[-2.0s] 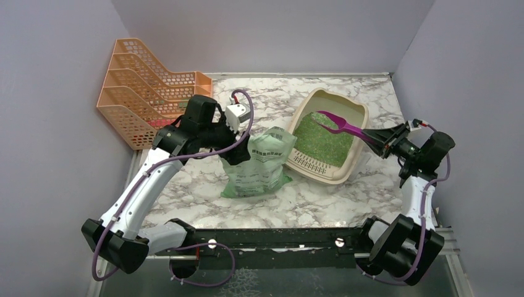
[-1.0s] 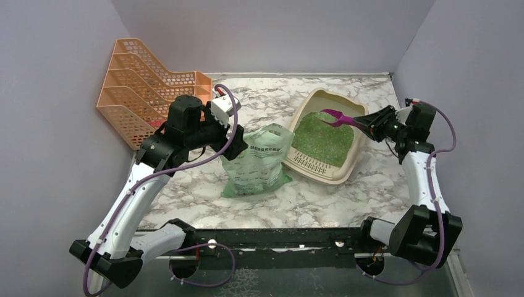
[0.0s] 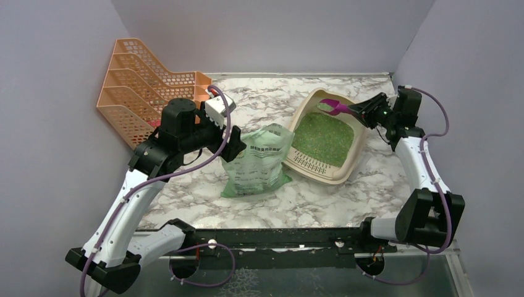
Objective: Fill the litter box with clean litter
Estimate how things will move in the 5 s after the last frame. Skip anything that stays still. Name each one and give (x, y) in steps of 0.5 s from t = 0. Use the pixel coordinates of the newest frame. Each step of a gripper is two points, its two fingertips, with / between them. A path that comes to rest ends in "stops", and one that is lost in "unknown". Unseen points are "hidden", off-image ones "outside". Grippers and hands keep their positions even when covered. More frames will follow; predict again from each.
magenta plastic scoop: (339, 107) (346, 109) (353, 121) (354, 129) (331, 109) (297, 118) (300, 121) (298, 133) (295, 144) (293, 154) (289, 157)
green litter bag: (257, 162) (257, 162) (257, 162) (257, 162) (257, 162) (257, 162) (257, 162) (258, 167) (258, 171) (259, 175) (259, 176)
robot's left gripper: (226, 127)/(246, 144) (226, 127)/(245, 145) (224, 129)/(244, 147) (218, 130)/(240, 145) (218, 137)/(240, 150) (222, 139)/(243, 152) (222, 138)/(243, 152) (232, 142)/(250, 156) (244, 152)/(251, 159) (246, 166)/(249, 169) (246, 169)/(249, 172)
robot's right gripper: (350, 107)/(352, 111) (357, 105)/(360, 110) (362, 131)/(366, 135) (367, 128)/(372, 131) (353, 107)/(356, 109) (321, 112)/(323, 113) (322, 115)/(325, 116) (314, 129)/(317, 130) (312, 138)/(315, 139) (307, 148)/(311, 148) (302, 149)/(307, 150)

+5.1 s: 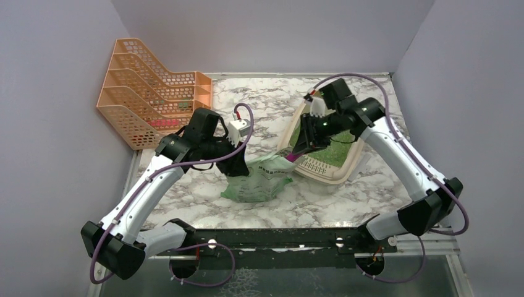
magenta plastic scoop: (288, 158) (278, 158) hidden hidden (277, 165) (273, 164) (270, 164) hidden hidden hidden (273, 151)
green litter bag: (259, 176) (258, 176) (257, 175) (257, 174) (256, 175) (253, 176) (250, 177) (249, 178) (248, 179) (249, 177) (249, 173)
robot's left gripper: (246, 169)/(249, 173) (243, 167)/(247, 172) (242, 167)/(246, 172) (242, 167)/(245, 171) (243, 167)/(245, 170) (241, 166)/(246, 171) (243, 168)/(244, 169) (244, 168)/(244, 168) (244, 168)/(244, 168) (242, 166)/(242, 166) (241, 157)/(241, 157)
robot's right gripper: (294, 153)/(299, 153) (278, 151)/(284, 150) (275, 164)/(281, 163) (275, 162)/(281, 161) (276, 169)/(281, 167) (269, 168)/(274, 168) (269, 162)/(274, 162) (270, 160)/(275, 160) (265, 161)/(270, 161) (267, 157)/(269, 159) (282, 150)/(282, 153)

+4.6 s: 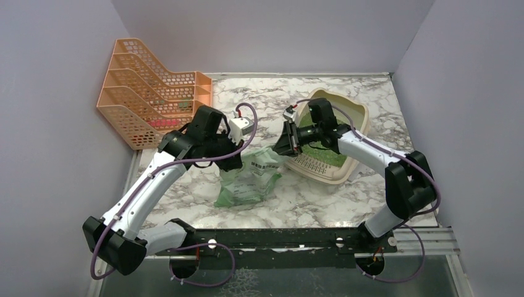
magenta plastic scoop: hidden (273, 151) (279, 149) (285, 147) (289, 147) (290, 148) (292, 151) (294, 152) (297, 151) (299, 148) (310, 138)
robot's left gripper: (242, 165)/(242, 165) (241, 156)/(241, 156) (239, 159)/(239, 159) (243, 154)/(250, 163) (246, 159)/(246, 160) stops
robot's right gripper: (269, 155)/(271, 157) (284, 150)/(284, 153) (296, 146)/(295, 149) (301, 145)/(301, 148) (310, 145)/(309, 148) (314, 146)/(313, 149) (305, 153)/(304, 157) (315, 150)/(314, 154) (322, 151)/(321, 155) (327, 148)/(326, 152) (336, 142)/(335, 145)

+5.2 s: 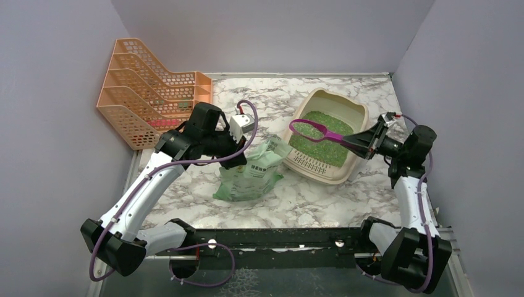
magenta plastic scoop: (316, 133) (332, 128) (341, 137) (334, 131) (327, 125) (326, 121) (333, 112) (333, 112) (327, 112) (334, 113) (336, 123)
robot's left gripper: (246, 161)/(247, 162) (238, 149)/(247, 161) (233, 137)/(247, 151) (225, 132)/(243, 150) stops
robot's right gripper: (343, 138)/(342, 141) (354, 136)/(353, 140) (357, 142)/(358, 146) (342, 138)/(344, 142) (342, 122)/(345, 126) (338, 121)/(341, 125) (343, 114)/(346, 118) (343, 113)/(346, 117) (336, 112)/(339, 116) (342, 114)/(345, 117) (345, 125)/(350, 127)

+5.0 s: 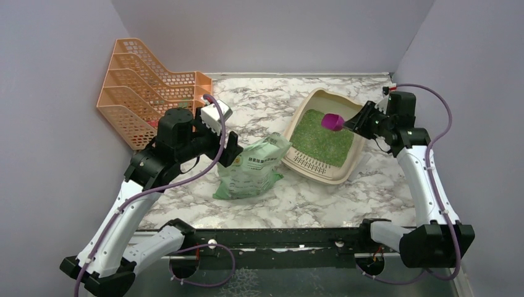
magenta plastic scoop: (336, 123) (313, 112) (300, 126) (297, 130) (297, 133) (297, 135) (297, 135) (296, 133) (299, 132) (291, 140) (279, 151)
robot's left gripper: (222, 131)/(243, 148) (237, 120)/(257, 136) (255, 109)/(271, 124) (271, 116)/(277, 124) (281, 129)/(281, 130) (281, 129)/(281, 129) (281, 128)/(281, 128) (278, 124)/(282, 131) (246, 125)/(262, 143) (241, 145)/(255, 162) (243, 161)/(248, 168)
robot's right gripper: (345, 124)/(350, 127) (337, 118)/(340, 118) (330, 129)/(331, 128) (329, 132)/(329, 131) (329, 131)/(328, 131) (329, 131)/(329, 131) (329, 130)/(328, 131) (326, 128)/(325, 129) (324, 126)/(326, 127) (312, 133)/(315, 134) (282, 158)/(286, 157)

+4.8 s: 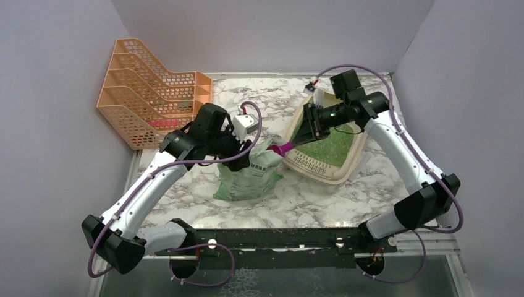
magenta plastic scoop: (282, 149) (276, 154) (272, 158) hidden hidden hidden hidden hidden hidden (267, 161) (264, 164)
robot's left gripper: (241, 154)/(250, 164) (245, 167)/(248, 171) (247, 169)/(247, 169) (247, 168)/(247, 168) (245, 166)/(245, 166) (244, 165)/(244, 165) (250, 153)/(250, 153) (236, 145)/(251, 159) (223, 143)/(242, 158) (232, 154)/(237, 158) (234, 159)/(234, 159)
robot's right gripper: (292, 144)/(295, 144) (280, 158)/(285, 157) (268, 162)/(273, 161) (270, 148)/(276, 146) (263, 161)/(268, 160) (259, 162)/(263, 162) (268, 164)/(271, 164) (264, 157)/(269, 156) (262, 156)/(268, 154) (262, 165)/(268, 164) (255, 168)/(260, 168)

